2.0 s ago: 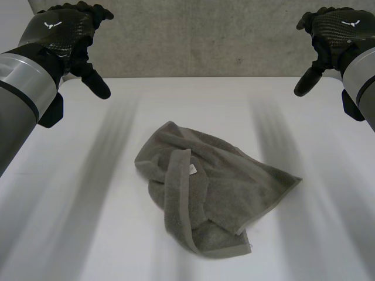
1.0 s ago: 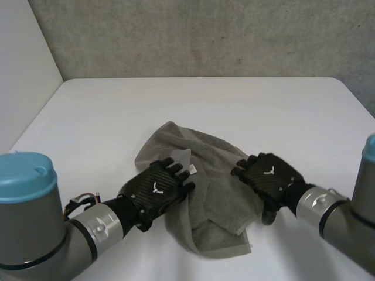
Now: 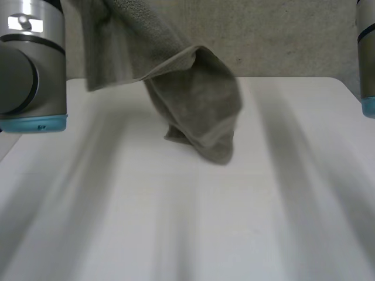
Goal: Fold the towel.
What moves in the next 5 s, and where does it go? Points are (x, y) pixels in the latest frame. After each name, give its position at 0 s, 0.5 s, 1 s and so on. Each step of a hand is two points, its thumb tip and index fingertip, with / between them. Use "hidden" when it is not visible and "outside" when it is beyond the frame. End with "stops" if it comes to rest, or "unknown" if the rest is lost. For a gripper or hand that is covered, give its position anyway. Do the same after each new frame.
gray towel: (164, 72) (148, 96) (132, 119) (129, 121) (153, 117) (192, 182) (208, 190) (211, 191) (211, 188) stops
left robot hand: outside outside (55, 55)/(75, 39) (50, 56)/(67, 39) (51, 76)/(62, 63) (108, 141)/(116, 123) (100, 155)/(105, 102) (110, 222)/(127, 171) (120, 231)/(139, 181) (123, 221)/(141, 178) (122, 218)/(141, 179)
right robot hand: outside outside (196, 160)/(171, 117) (193, 138)/(176, 106) (220, 110)/(210, 87) (234, 175)/(215, 149) (265, 172)/(240, 125) (272, 179)/(251, 145) (278, 156)/(263, 143) (288, 158)/(273, 148) (294, 165)/(279, 155)

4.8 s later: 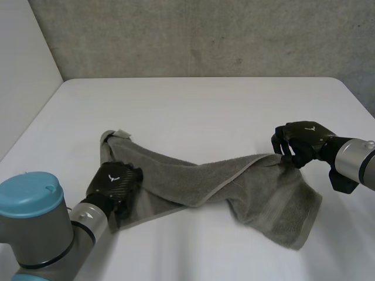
left robot hand: (123, 215)/(141, 178) (121, 222)/(141, 181) (119, 229)/(141, 183) (118, 232)/(141, 185) (119, 224)/(139, 181) (121, 216)/(138, 178) (125, 215)/(145, 180) (127, 221)/(151, 184) (129, 225)/(154, 185) (130, 215)/(151, 180) (131, 214)/(151, 180)
right robot hand: (294, 164)/(279, 154) (295, 166)/(279, 156) (295, 168)/(280, 157) (296, 169)/(280, 159) (297, 169)/(281, 158) (298, 169)/(282, 158) (298, 169)/(281, 159) (298, 170)/(281, 160) (297, 172)/(281, 160) (296, 174)/(281, 162) (296, 175)/(280, 163)

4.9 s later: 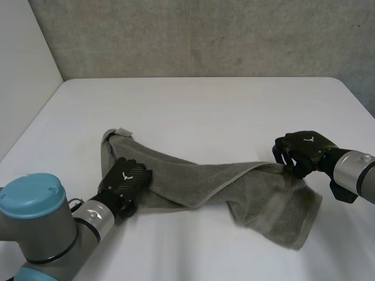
gray towel: (210, 188) (210, 188) (212, 187) (220, 182) (219, 184) (225, 181) (230, 178) (225, 165) (180, 110) (164, 125) (156, 163)
left robot hand: (130, 213)/(150, 179) (132, 217)/(155, 183) (141, 216)/(165, 177) (176, 213)/(201, 165) (208, 205)/(222, 155) (187, 189)/(201, 146) (165, 173)/(179, 137) (147, 143)/(160, 114) (138, 53)/(151, 35) (130, 105)/(142, 84) (113, 169)/(125, 141)
right robot hand: (296, 175)/(280, 163) (296, 176)/(280, 163) (298, 170)/(282, 158) (306, 151)/(291, 137) (304, 162)/(289, 147) (306, 154)/(290, 139) (307, 145)/(291, 131) (307, 123)/(292, 109) (304, 46)/(293, 35) (283, 99)/(266, 69) (227, 147)/(199, 107)

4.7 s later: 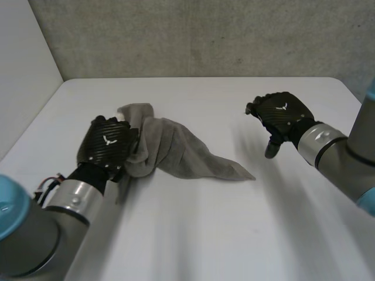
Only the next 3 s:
gray towel: (165, 149) (151, 173) (178, 165) (205, 158) (216, 163) (214, 169) (213, 170)
left robot hand: (127, 164)/(138, 138) (104, 173)/(117, 143) (114, 163)/(125, 135) (124, 153)/(134, 127) (123, 151)/(131, 127) (120, 153)/(128, 131) (121, 155)/(128, 134)
right robot hand: (270, 155)/(247, 112) (199, 142)/(166, 103) (209, 160)/(182, 128) (218, 178)/(197, 152) (251, 165)/(233, 129) (278, 183)/(260, 142) (283, 207)/(268, 181)

